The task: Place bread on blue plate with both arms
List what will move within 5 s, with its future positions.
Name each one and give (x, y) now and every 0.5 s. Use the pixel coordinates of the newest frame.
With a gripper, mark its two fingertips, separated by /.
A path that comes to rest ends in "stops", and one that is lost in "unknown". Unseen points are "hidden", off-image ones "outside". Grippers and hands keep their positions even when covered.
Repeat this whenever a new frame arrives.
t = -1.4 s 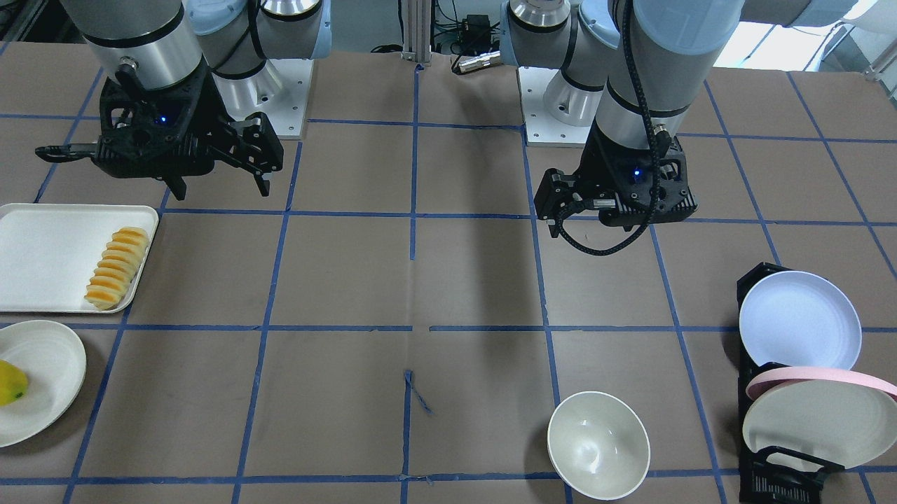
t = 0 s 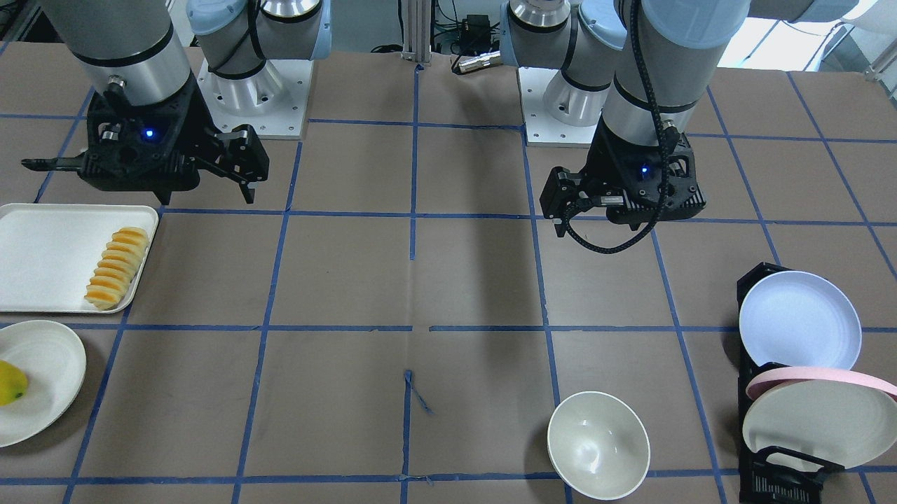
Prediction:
sliced yellow bread loaf: (116, 267) (116, 267) (116, 267) (116, 267) (116, 267) (116, 267) (113, 263) (107, 256) (107, 249) (144, 246) (181, 243)
blue plate: (799, 322) (799, 322) (799, 322) (799, 322) (799, 322) (799, 322) (797, 323) (793, 325) (790, 324) (791, 305) (792, 287)
robot's left gripper: (628, 225)/(561, 231) (661, 235)/(594, 246) (784, 233)/(731, 262) (852, 223)/(821, 260) (851, 230)/(823, 266) (839, 250)/(816, 286) (859, 277)/(839, 313) (844, 287)/(829, 316) (831, 303)/(830, 306) (840, 288)/(840, 288) (839, 259)/(839, 259)
robot's right gripper: (251, 198)/(175, 199) (171, 230)/(100, 221) (125, 258)/(68, 246) (132, 268)/(83, 255) (135, 274)/(88, 260) (136, 274)/(90, 262) (134, 272)/(105, 264) (114, 262)/(108, 260) (108, 250)/(102, 249) (137, 244)/(130, 243) (198, 242)/(191, 241)

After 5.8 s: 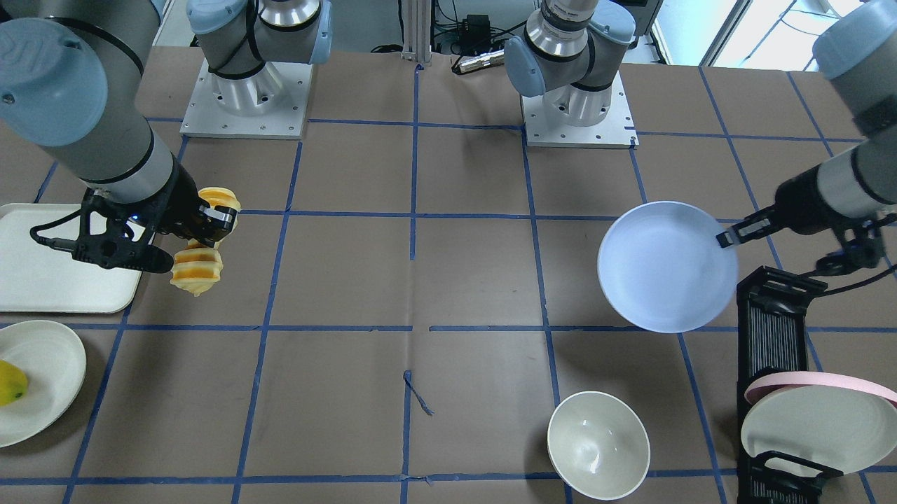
sliced yellow bread loaf: (205, 242) (208, 249) (212, 257) (230, 272) (283, 308) (324, 317) (365, 325) (397, 330) stops
blue plate: (667, 266) (571, 286) (474, 305) (405, 319) stops
robot's left gripper: (721, 241)/(721, 241) (569, 272)/(569, 272) (468, 312)/(468, 312) (464, 316)/(457, 315) (530, 308)/(479, 306) (589, 250)/(523, 247) (602, 226)/(533, 224) (603, 217)/(534, 215) stops
robot's right gripper: (212, 242)/(205, 241) (213, 244)/(206, 243) (211, 249)/(204, 248) (230, 269)/(224, 269) (286, 307)/(280, 307) (380, 329)/(374, 329) (414, 333)/(400, 331) (418, 323)/(369, 319) (344, 290)/(285, 288) (273, 222)/(204, 220) (276, 215)/(207, 214)

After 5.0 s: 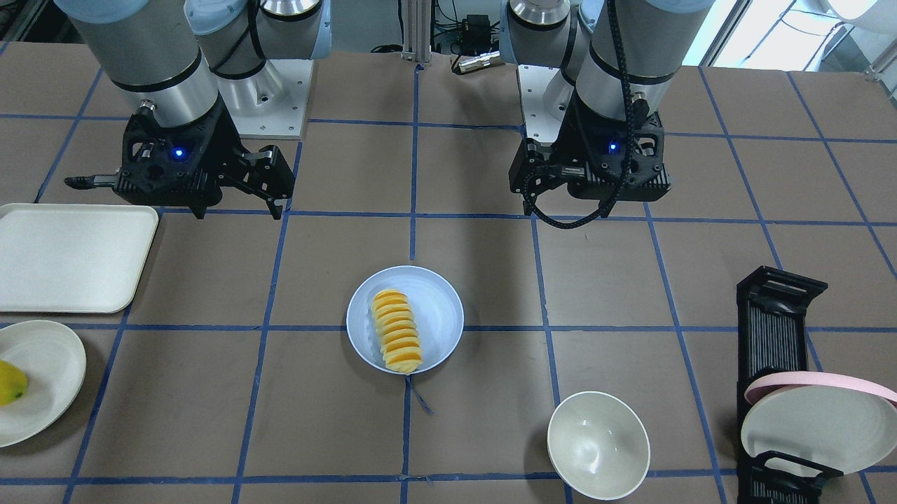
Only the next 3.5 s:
robot's left gripper: (599, 212)/(530, 210) (596, 215)/(528, 212) (599, 204)/(531, 201) (607, 182)/(539, 179) (623, 174)/(554, 174) stops

